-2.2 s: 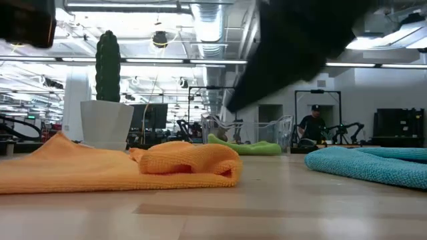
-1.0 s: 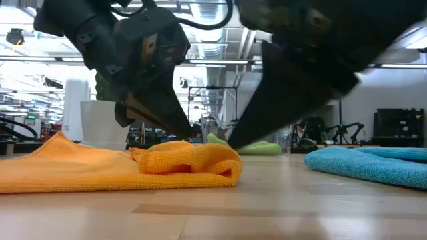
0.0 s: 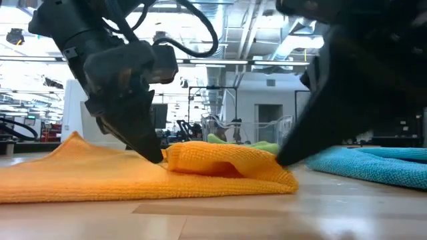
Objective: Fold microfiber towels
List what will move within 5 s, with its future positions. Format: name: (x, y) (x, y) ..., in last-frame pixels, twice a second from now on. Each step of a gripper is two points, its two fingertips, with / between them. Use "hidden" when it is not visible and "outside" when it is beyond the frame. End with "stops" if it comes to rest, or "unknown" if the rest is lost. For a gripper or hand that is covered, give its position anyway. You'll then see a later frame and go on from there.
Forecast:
orange microfiber towel: (139, 173) (139, 173) (139, 174) (139, 175) (138, 175) (136, 172) (138, 173) (138, 173) (138, 173) (140, 175) (145, 181)
robot's left gripper: (158, 162)/(158, 162) (187, 110)/(187, 110) (182, 157)/(182, 157) (192, 100)/(192, 100) (198, 163)/(198, 163) (200, 153)/(200, 153) (163, 83)/(163, 83) (100, 122)/(100, 122) (81, 148)/(81, 148) (88, 144)/(88, 144) (112, 92)/(112, 92)
robot's right gripper: (279, 160)/(279, 160) (242, 159)/(242, 158) (225, 148)/(225, 148) (204, 112)/(205, 112) (210, 149)/(211, 148) (228, 99)/(228, 99) (244, 153)/(245, 152) (123, 49)/(128, 54) outside outside/(26, 185) outside

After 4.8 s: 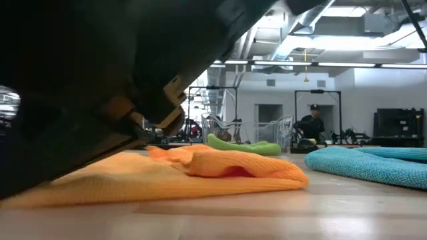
orange microfiber towel: (143, 177) (148, 187) (151, 190) (151, 190) (151, 188) (143, 178) (132, 150) (176, 143) (219, 135) (228, 138) (233, 147)
robot's left gripper: (106, 96)/(106, 96) (71, 136)/(67, 136) (54, 146)/outside (65, 160)/(3, 173) (40, 163)/(38, 164) (28, 166)/(28, 166) (29, 140)/(29, 140) (64, 110)/(64, 110) (134, 92)/(134, 92) (152, 97)/(152, 97) (155, 103)/(155, 103)
robot's right gripper: outside outside outside outside outside outside outside/(2, 125) (223, 82)/(223, 83) (270, 75)/(269, 77) (290, 112)/(290, 113) (299, 132)/(299, 132)

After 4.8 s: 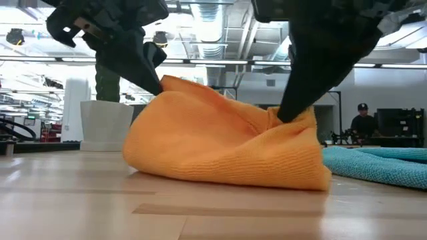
orange microfiber towel: (228, 141) (240, 154) (249, 161) (252, 159) (250, 159) (244, 160) (242, 161) (242, 161) (241, 161) (238, 160) (236, 160)
robot's left gripper: (161, 95)/(161, 95) (155, 110)/(154, 109) (171, 62)/(170, 61) (180, 61)/(180, 60) (207, 126)/(207, 126) (206, 159)/(206, 159) (210, 154)/(210, 154) (212, 130)/(212, 130) (213, 79)/(213, 79) (208, 164)/(208, 164) (193, 181)/(193, 181)
robot's right gripper: (286, 120)/(286, 121) (311, 152)/(310, 151) (299, 131)/(299, 133) (326, 109)/(322, 112) (323, 124)/(320, 126) (318, 150)/(318, 150) (298, 99)/(298, 103) (305, 109)/(305, 113) (304, 149)/(305, 150) (297, 95)/(302, 106) (349, 120)/(372, 144)

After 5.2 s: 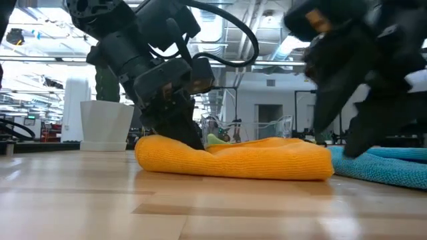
orange microfiber towel: (235, 159) (235, 160) (232, 160) (231, 160) (231, 161) (219, 146) (208, 131) (215, 111) (228, 93) (236, 98) (220, 109)
robot's left gripper: (191, 183)/(191, 183) (189, 184)/(189, 184) (176, 191)/(176, 191) (176, 191)/(176, 191) (179, 190)/(179, 190) (184, 174)/(184, 174) (125, 106)/(125, 106) (121, 71)/(121, 71) (108, 84)/(108, 84) stops
robot's right gripper: (314, 131)/(346, 157) (305, 150)/(334, 163) (289, 145)/(318, 157) (291, 155)/(321, 168) (286, 173)/(314, 183) (289, 177)/(290, 177) (254, 127)/(255, 127) (225, 78)/(226, 79) (235, 60)/(236, 61) (242, 71)/(242, 71) (223, 80)/(224, 80)

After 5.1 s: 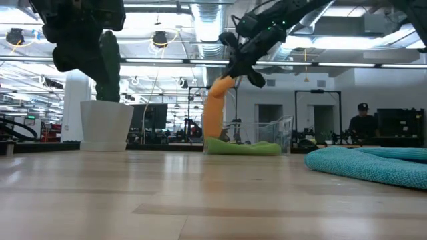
orange microfiber towel: (216, 111) (229, 122) (243, 129) (251, 140) stops
teal microfiber towel: (376, 165) (376, 165) (376, 165) (376, 165) (376, 165) (376, 165) (376, 165) (377, 165) (380, 159) (387, 157) (379, 167)
robot's left gripper: (106, 84)/(106, 84) (106, 85)/(106, 85) (107, 84)/(107, 84) (105, 84)/(105, 84) (107, 70)/(107, 68) (129, 58)/(131, 43) (126, 62)/(129, 47) (127, 62)/(130, 47) (127, 62)/(130, 47) (140, 49)/(146, 31) (170, 67)/(177, 48)
robot's right gripper: (221, 79)/(221, 80) (243, 97)/(243, 97) (253, 108)/(261, 112) (263, 99)/(271, 103) (349, 59)/(356, 67) (388, 131)/(407, 136) (364, 147)/(376, 148) (367, 143)/(378, 145) (400, 145)/(402, 145) outside outside

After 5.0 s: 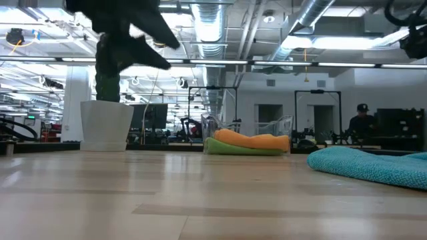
teal microfiber towel: (379, 167) (379, 167) (379, 167) (379, 167) (379, 167) (379, 167) (379, 167) (380, 166) (383, 163) (348, 95) (346, 125)
robot's left gripper: (170, 67)/(177, 48) (179, 85)/(186, 66) (181, 85)/(187, 67) (179, 86)/(185, 67) (192, 74)/(198, 54) (218, 61)/(224, 41) (214, 66)/(220, 47) (211, 71)/(217, 53) (211, 71)/(216, 53) (211, 68)/(216, 48) (205, 36)/(201, 8)
robot's right gripper: outside outside outside outside outside outside outside outside outside (335, 13)/(336, 18) outside

